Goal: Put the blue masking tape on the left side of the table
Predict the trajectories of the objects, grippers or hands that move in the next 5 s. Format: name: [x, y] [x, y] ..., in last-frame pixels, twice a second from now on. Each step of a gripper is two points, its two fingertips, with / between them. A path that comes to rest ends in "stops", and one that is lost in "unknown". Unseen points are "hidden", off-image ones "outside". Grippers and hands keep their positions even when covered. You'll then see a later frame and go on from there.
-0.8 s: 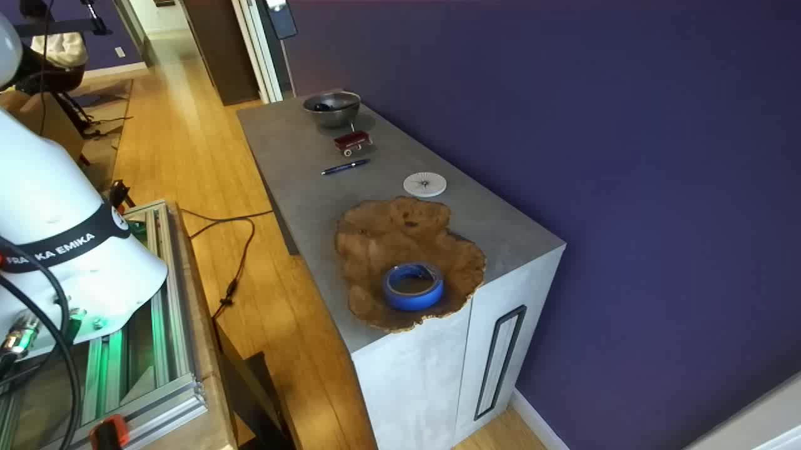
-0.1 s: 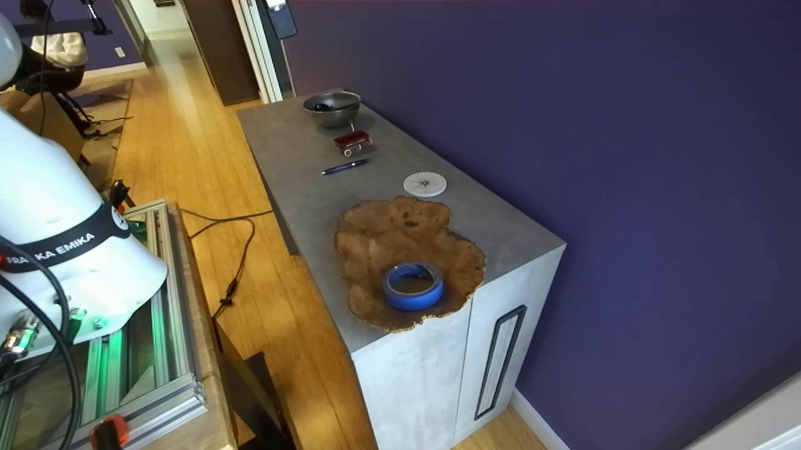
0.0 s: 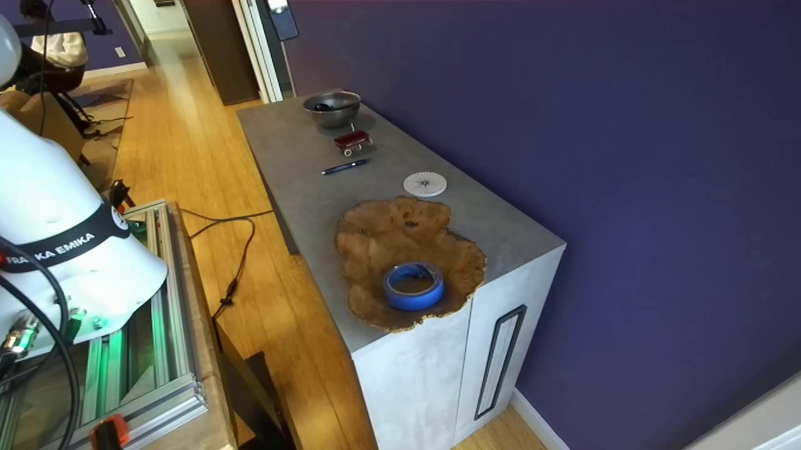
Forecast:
blue masking tape roll: [413, 286] [413, 286] [413, 286] [413, 286] [413, 286] [411, 286] [421, 283] [401, 244] [367, 182] [353, 159] [345, 135]
gripper: [291, 38]/[278, 19] [351, 136]/[339, 123] [363, 233]/[355, 218] [377, 229]/[370, 212] [410, 264]/[407, 241] [426, 289]/[425, 269] [429, 279]/[429, 272] [406, 241]/[405, 238] [357, 175]/[354, 173] [349, 163]/[346, 161] [326, 133]/[322, 132]

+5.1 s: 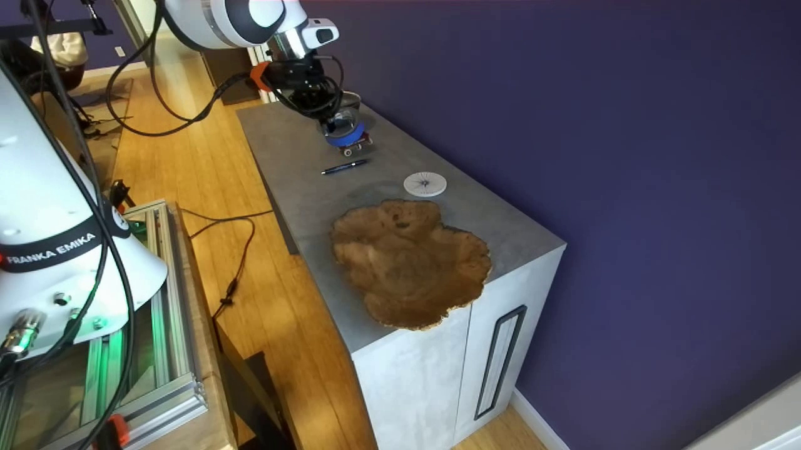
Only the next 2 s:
blue masking tape roll: [343, 127] [311, 125] [278, 123] [272, 127] [284, 135]
gripper: [332, 131]/[328, 130] [290, 140]/[286, 140] [276, 134]/[272, 135] [251, 120]/[247, 122] [279, 136]/[275, 138]

